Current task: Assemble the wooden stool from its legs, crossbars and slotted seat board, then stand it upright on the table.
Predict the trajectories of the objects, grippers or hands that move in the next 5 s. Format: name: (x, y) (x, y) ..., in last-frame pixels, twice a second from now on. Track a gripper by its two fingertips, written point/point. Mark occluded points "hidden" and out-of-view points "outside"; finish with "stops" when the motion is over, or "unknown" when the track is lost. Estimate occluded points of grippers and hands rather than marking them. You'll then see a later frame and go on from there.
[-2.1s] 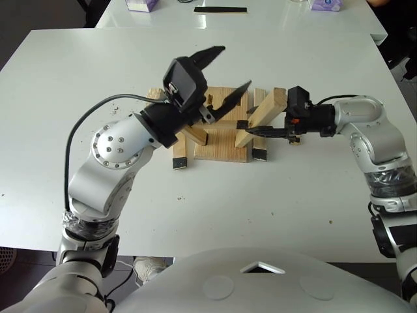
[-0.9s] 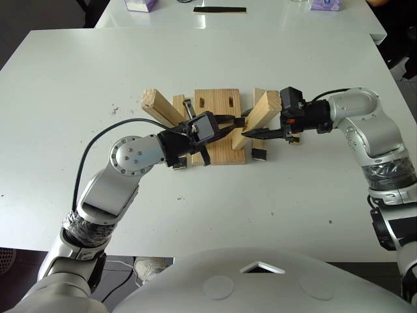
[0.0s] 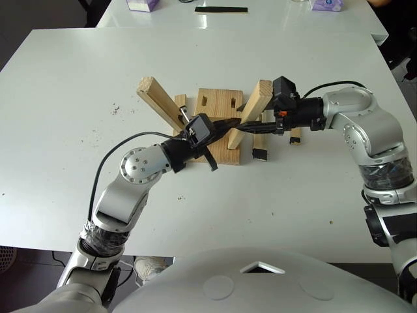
slotted wooden seat board: (218, 126) (223, 126) (229, 126) (230, 127) (229, 128) (232, 127) (232, 126) (232, 125) (231, 124) stops
wooden leg with taped end: (173, 115) (181, 115) (190, 114) (193, 114) (191, 116) (199, 118) (199, 117) (199, 116) (198, 114) (193, 107) (195, 109)
wooden leg with taped end: (250, 115) (258, 116) (266, 116) (268, 118) (267, 120) (274, 117) (274, 116) (274, 114) (272, 113) (265, 113) (267, 113)
short wooden crossbar: (213, 123) (220, 122) (227, 122) (229, 123) (227, 125) (235, 124) (235, 123) (235, 122) (233, 121) (228, 117) (230, 118)
left gripper: (240, 119)/(240, 121) (214, 104)/(216, 106) (189, 89)/(191, 91) (177, 85)/(179, 87) (174, 87)/(177, 90) (137, 93)/(140, 95) (134, 88)/(137, 90) (131, 83)/(134, 84) (136, 81)/(139, 81) (175, 87)/(177, 88) (175, 54)/(179, 54)
right gripper: (235, 127)/(237, 110) (243, 127)/(244, 110) (250, 128)/(251, 110) (250, 129)/(252, 108) (245, 132)/(250, 106) (302, 98)/(314, 72) (314, 88)/(323, 72) (326, 78)/(331, 71) (326, 74)/(330, 75) (284, 93)/(287, 92) (277, 58)/(279, 57)

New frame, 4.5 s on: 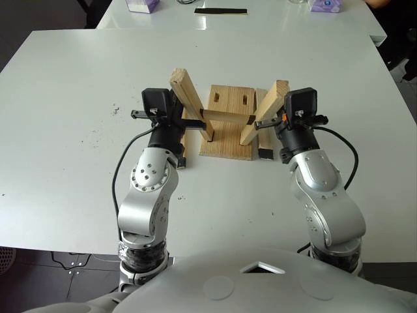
slotted wooden seat board: (229, 122) (229, 122) (229, 123) (228, 123) (226, 123) (226, 123) (227, 123) (222, 129) (213, 142) (210, 139) (207, 138)
wooden leg with taped end: (193, 107) (195, 109) (197, 112) (197, 114) (196, 115) (195, 116) (195, 117) (174, 113) (156, 109) (152, 100) (149, 93)
wooden leg with taped end: (265, 113) (267, 113) (270, 112) (271, 111) (269, 111) (268, 112) (268, 113) (244, 128) (196, 151) (181, 146) (167, 142)
short wooden crossbar: (228, 117) (230, 118) (232, 119) (232, 119) (230, 120) (230, 121) (230, 121) (208, 127) (175, 128) (167, 120) (160, 115)
wooden leg with taped end: (179, 132) (179, 132) (179, 132) (179, 132) (179, 132) (179, 132) (179, 132) (178, 131) (173, 128) (171, 125) (169, 122)
wooden leg with taped end: (264, 124) (264, 124) (264, 124) (263, 124) (262, 124) (262, 124) (263, 124) (263, 124) (272, 127) stops
left gripper: (175, 87)/(177, 88) (175, 54)/(179, 54) (175, 20)/(180, 20) (187, 0)/(193, 0) (201, 13)/(206, 14) (195, 63)/(197, 66) (191, 142)/(192, 143) (202, 143)/(204, 145) (187, 145)/(189, 147) (177, 154)/(178, 156) (166, 161)/(167, 163)
right gripper: (284, 93)/(287, 92) (277, 58)/(279, 57) (269, 24)/(272, 21) (266, 3)/(269, 0) (264, 18)/(266, 15) (258, 66)/(260, 62) (264, 123)/(264, 121) (237, 137)/(237, 135) (216, 155)/(217, 153) (231, 131)/(231, 129) (243, 113)/(243, 111)

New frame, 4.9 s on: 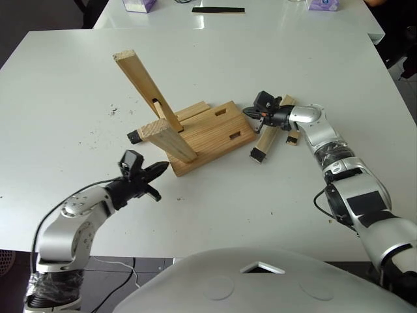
slotted wooden seat board: (207, 137) (205, 141) (203, 144) (207, 147) (214, 151) (217, 149) (218, 141) (217, 133) stops
wooden leg with taped end: (149, 93) (150, 93) (150, 92) (169, 85) (182, 83) (200, 79) (235, 72) (244, 67) stops
wooden leg with taped end: (169, 142) (160, 143) (150, 144) (143, 133) (151, 130) (158, 116) (176, 82) (185, 68) stops
short wooden crossbar: (160, 114) (159, 117) (158, 121) (163, 113) (173, 112) (183, 104) (206, 85) (214, 75) stops
wooden leg with taped end: (169, 122) (170, 121) (170, 119) (173, 114) (172, 113) (172, 111) (171, 106) stops
wooden leg with taped end: (272, 128) (273, 129) (274, 129) (275, 130) (274, 130) (276, 130) stops
left gripper: (168, 162)/(169, 164) (156, 157)/(157, 159) (143, 153)/(145, 155) (159, 145)/(160, 146) (165, 148)/(167, 150) (173, 161)/(174, 163) (191, 145)/(193, 147) (190, 131)/(191, 133) (174, 109)/(176, 111) (158, 89)/(161, 91) (162, 90)/(164, 91)
right gripper: (242, 112)/(243, 110) (244, 119)/(244, 117) (245, 126)/(246, 124) (250, 147)/(251, 145) (242, 137)/(243, 136) (243, 125)/(243, 124) (243, 139)/(244, 138) (242, 137)/(242, 135) (274, 124)/(278, 121) (298, 120)/(310, 117) (287, 129)/(304, 127)

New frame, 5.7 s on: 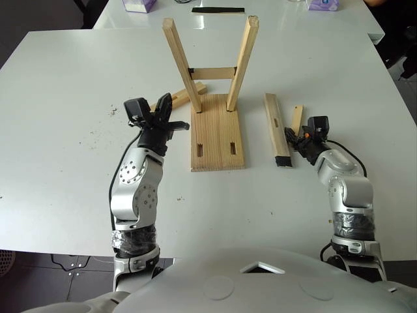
short wooden crossbar: (296, 124) (294, 125) hidden hidden hidden hidden (238, 43) (230, 69) (229, 84) (196, 90) (141, 100)
left gripper: (168, 93)/(171, 94) (171, 93)/(173, 95) (172, 54)/(179, 55) (172, 16)/(185, 16) (183, 5)/(196, 7) (199, 14)/(210, 19) (216, 23)/(223, 31) (221, 32)/(232, 41) (228, 37)/(233, 46) (194, 54)/(201, 61) (140, 80)/(149, 85)
right gripper: (285, 128)/(302, 126) (285, 132)/(300, 130) outside outside outside outside (249, 73)/(257, 55) (243, 96)/(249, 78) (241, 106)/(246, 88) (248, 93)/(255, 78) (257, 71)/(267, 61)

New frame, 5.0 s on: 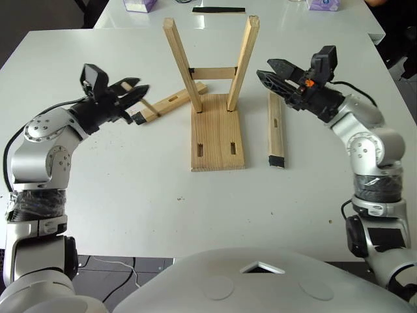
slotted wooden seat board: (217, 132) (220, 132) (223, 132) (230, 131) (230, 131) (230, 131) (230, 131) (232, 131) (234, 130) stops
wooden leg with taped end: (242, 65) (245, 64) (245, 63) (244, 60) (244, 60) (244, 60) (244, 60) (249, 60) (253, 60) (255, 60) (257, 60)
wooden leg with taped end: (184, 67) (186, 66) (187, 68) (188, 71) (188, 71) (188, 71) (188, 71) (192, 70) (196, 69) (198, 68) (201, 68)
short wooden crossbar: (213, 73) (216, 73) (217, 73) (218, 72) (218, 72) (218, 72) (218, 72) (222, 72) (226, 72) (227, 72) (230, 72)
wooden leg with taped end: (169, 104) (179, 110) (190, 120) (193, 125) (193, 128) (193, 130) (188, 152) (190, 152) (191, 151) (192, 148) (194, 145)
short wooden crossbar: (141, 100) (142, 105) (168, 118) (174, 99) (177, 106) (179, 114) (177, 131) (180, 131) (183, 131) (186, 128) (187, 124)
left gripper: (140, 80)/(149, 85) (141, 87)/(149, 93) (171, 99)/(177, 109) (180, 81)/(185, 93) (182, 91)/(187, 102) (185, 100)/(189, 112) (184, 119)/(185, 130) (189, 120)/(189, 131) (193, 121)/(192, 133) (186, 114)/(188, 130) (145, 96)/(156, 112)
right gripper: (257, 71)/(267, 61) (251, 80)/(263, 72) (251, 88)/(263, 81) (252, 94)/(265, 88) (253, 97)/(265, 91) (253, 99)/(265, 93) (251, 104)/(263, 100) (251, 106)/(263, 102) (251, 108)/(263, 105) (254, 106)/(267, 104) (265, 108)/(278, 107)

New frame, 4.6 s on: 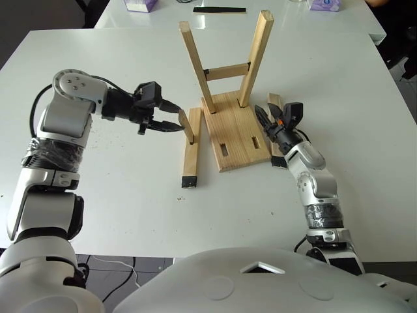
wooden leg with taped end: (255, 60) (258, 60) (253, 60) (254, 60) (254, 60) (255, 60) (256, 60) (256, 60) (256, 60) (261, 61) (266, 61)
wooden leg with taped end: (198, 68) (201, 68) (197, 68) (197, 68) (198, 68) (198, 68) (199, 68) (199, 68) (199, 68) (203, 67) (208, 65)
short wooden crossbar: (227, 72) (231, 72) (226, 72) (226, 72) (227, 72) (227, 72) (228, 72) (228, 72) (228, 72) (233, 71) (237, 70)
left gripper: (183, 111)/(185, 128) (135, 92)/(149, 108) (148, 57)/(166, 52) (151, 56)/(169, 51) (153, 55)/(172, 51) (153, 81)/(171, 77) (149, 147)/(165, 145) (178, 143)/(197, 146) (180, 147)/(203, 151) (181, 147)/(200, 151) (182, 147)/(197, 151)
right gripper: (255, 105)/(268, 103) (267, 109)/(280, 108) (276, 98)/(289, 98) (274, 102)/(287, 102) (272, 106)/(286, 106) (273, 112)/(287, 111) (280, 118)/(293, 117) stops

